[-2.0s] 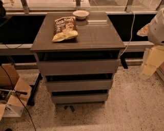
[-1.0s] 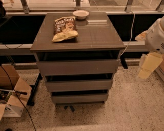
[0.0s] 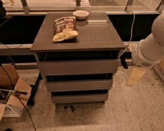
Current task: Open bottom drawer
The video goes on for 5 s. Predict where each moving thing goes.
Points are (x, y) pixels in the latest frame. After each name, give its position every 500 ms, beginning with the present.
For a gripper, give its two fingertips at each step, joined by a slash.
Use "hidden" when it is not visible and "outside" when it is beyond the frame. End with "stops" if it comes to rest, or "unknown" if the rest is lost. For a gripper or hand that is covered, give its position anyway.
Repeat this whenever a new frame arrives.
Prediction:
robot gripper: (129, 47)/(128, 85) (127, 51)/(125, 88) (120, 60)/(117, 93) (112, 64)/(104, 94) (107, 71)/(98, 96) (106, 76)/(98, 100) (104, 81)/(99, 106) (105, 86)/(102, 109) (105, 87)/(101, 110) (106, 89)/(101, 111) (105, 91)/(101, 111)

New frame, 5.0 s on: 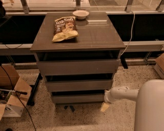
grey drawer: (79, 97) (79, 97) (79, 97) (79, 97) (79, 97) (79, 97) (79, 97) (79, 97) (79, 98) (80, 100) (80, 101)
robot gripper: (105, 91)/(101, 111) (106, 90)/(101, 110) (104, 91)/(99, 111) (102, 93)/(97, 112) (99, 93)/(95, 112) (96, 92)/(93, 111) (94, 92)/(92, 109) (95, 92)/(92, 106) (95, 94)/(93, 102) (94, 97)/(93, 103) (94, 97)/(93, 104)

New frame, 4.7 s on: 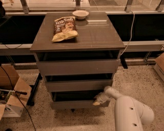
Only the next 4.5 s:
grey drawer: (80, 101) (80, 100) (80, 101) (80, 102) (80, 102) (80, 104) (80, 107) (80, 108) (80, 111) (80, 113)
robot gripper: (94, 98)/(93, 104) (94, 97)/(93, 104) (95, 97)/(93, 106) (96, 98)/(93, 111) (98, 98)/(94, 115) (98, 102)/(94, 115) (99, 108)/(95, 119) (99, 112)/(95, 123) (100, 115)/(95, 128) (101, 119)/(96, 130)

